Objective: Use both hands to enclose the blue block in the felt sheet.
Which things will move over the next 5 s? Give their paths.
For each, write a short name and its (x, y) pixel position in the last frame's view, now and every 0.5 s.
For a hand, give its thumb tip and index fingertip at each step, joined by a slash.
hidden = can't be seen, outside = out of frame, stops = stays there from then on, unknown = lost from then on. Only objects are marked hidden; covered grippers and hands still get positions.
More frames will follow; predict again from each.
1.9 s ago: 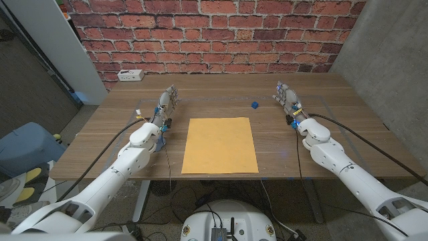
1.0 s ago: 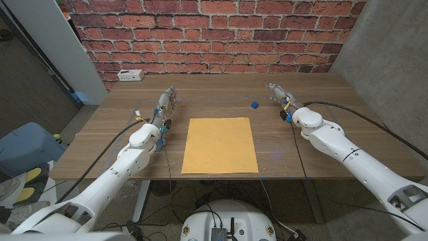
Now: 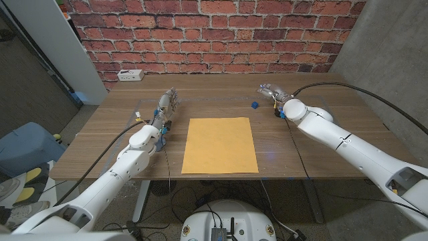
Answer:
blue block: (255, 105) (255, 105) (255, 105) (255, 105) (255, 105) (255, 105) (255, 105) (254, 104) (249, 101) (243, 101) (238, 104)
right robot hand: (265, 97)/(258, 90) (258, 96)/(257, 90) (254, 98)/(255, 92) (252, 100)/(253, 94) (252, 102)/(253, 96) (252, 104)/(254, 99) (252, 106)/(254, 101) (251, 105)/(253, 101) (246, 102)/(248, 98) (240, 102)/(242, 98) (234, 105)/(236, 101)

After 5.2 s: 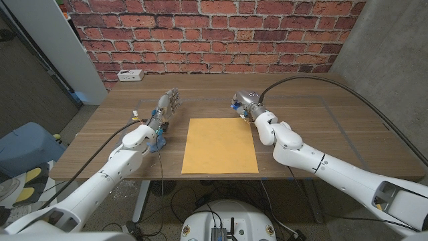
blue block: (236, 106) (231, 110) (228, 115) (225, 120) (222, 127) (219, 133) (218, 137) stops
left robot hand: (167, 95)/(176, 88) (167, 96)/(177, 88) (167, 96)/(177, 88) (167, 97)/(178, 89) (167, 98)/(179, 89) (167, 99)/(179, 90) (167, 100)/(179, 91) (167, 99)/(179, 90) (168, 98)/(180, 89) (169, 98)/(180, 89) (182, 101)/(188, 93)
right robot hand: (232, 106)/(234, 102) (227, 111)/(229, 106) (224, 116)/(226, 112) (221, 121)/(222, 117) (218, 128)/(219, 124) (215, 135)/(216, 131) (215, 139)/(214, 135) (216, 142)/(214, 137) (216, 145)/(213, 134) (215, 147)/(212, 132) (217, 145)/(215, 129)

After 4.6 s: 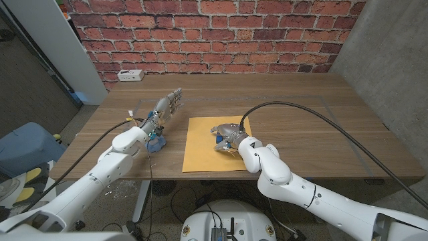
left robot hand: (169, 98)/(181, 88) (185, 102)/(189, 94) (197, 111)/(198, 102) (201, 124)/(203, 114) (198, 135)/(202, 124) (195, 145)/(202, 133) (193, 154)/(201, 140) (191, 162)/(200, 146) (191, 169)/(201, 151) (192, 172)/(200, 157) (192, 165)/(197, 156)
right robot hand: (215, 148)/(211, 131) (217, 144)/(216, 128) (222, 142)/(222, 127) (231, 145)/(231, 130) (239, 153)/(238, 138) (247, 160)/(245, 146) (252, 165)/(249, 150) stops

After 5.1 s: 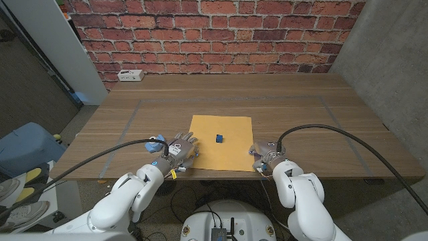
blue block: (219, 139) (217, 136) (215, 134) (215, 134) (216, 133) (210, 130) (202, 127) (204, 126) (207, 127) (209, 129) (212, 131)
yellow felt sheet: (220, 143) (218, 140) (216, 138) (216, 138) (217, 137) (211, 134) (204, 129) (206, 128) (207, 128) (209, 129) (211, 130)
left robot hand: (192, 163)/(197, 155) (195, 165)/(195, 154) (195, 167)/(194, 152) (187, 167)/(195, 149) (183, 167)/(191, 151) (183, 162)/(189, 147) (184, 155)/(188, 141) (187, 151)/(188, 141) (190, 148)/(191, 142) stops
right robot hand: (253, 166)/(250, 153) (250, 163)/(250, 150) (247, 160)/(250, 148) (246, 158)/(249, 146) (246, 157)/(249, 144) (247, 155)/(249, 143) (247, 154)/(249, 143) (247, 155)/(244, 136) (243, 151)/(237, 130) (245, 148)/(240, 132) (246, 145)/(243, 135)

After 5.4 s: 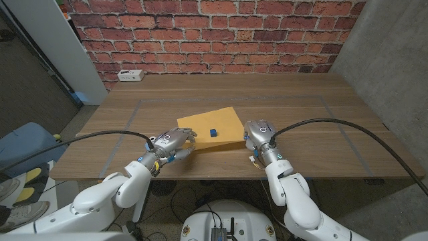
yellow felt sheet: (213, 131) (215, 132) (208, 131) (207, 131) (207, 132) (208, 132) (211, 133) (215, 135) (220, 137) (219, 135) (218, 132)
left robot hand: (193, 148)/(195, 141) (192, 147)/(193, 139) (194, 145)/(197, 137) (195, 145)/(197, 136) (195, 144)/(198, 135) (195, 144)/(198, 134) (195, 143)/(198, 133) (195, 142)/(198, 132) (195, 141)/(199, 132) (193, 136)/(195, 127) (192, 131)/(191, 122)
right robot hand: (247, 143)/(245, 137) (250, 140)/(251, 134) (249, 141)/(244, 127) (245, 135)/(243, 110) (244, 134)/(243, 116) (243, 134)/(243, 122) (245, 133)/(246, 126) (249, 133)/(252, 127) (253, 133)/(257, 128) (254, 129)/(256, 123) (253, 123)/(254, 117)

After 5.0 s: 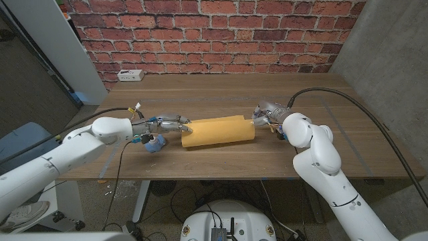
yellow felt sheet: (218, 132) (217, 129) (217, 127) (216, 123) (215, 121) (213, 120) (211, 119) (208, 119) (206, 119) (203, 120) (197, 123)
left robot hand: (192, 131)/(191, 122) (193, 127)/(191, 119) (194, 124)/(191, 118) (193, 120)/(189, 119) (192, 120)/(189, 119) (191, 119)/(188, 119) (189, 119)/(186, 119) (188, 119)/(185, 119) (186, 118)/(183, 119) (183, 113)/(180, 119) (172, 99)/(171, 114)
right robot hand: (253, 123)/(254, 117) (249, 115)/(249, 112) (243, 111)/(241, 108) (246, 106)/(247, 102) (244, 108)/(246, 104) (234, 115)/(234, 113) (227, 123)/(223, 117) (222, 128)/(213, 118) (217, 127)/(205, 112) (208, 127)/(197, 114) (199, 126)/(191, 116)

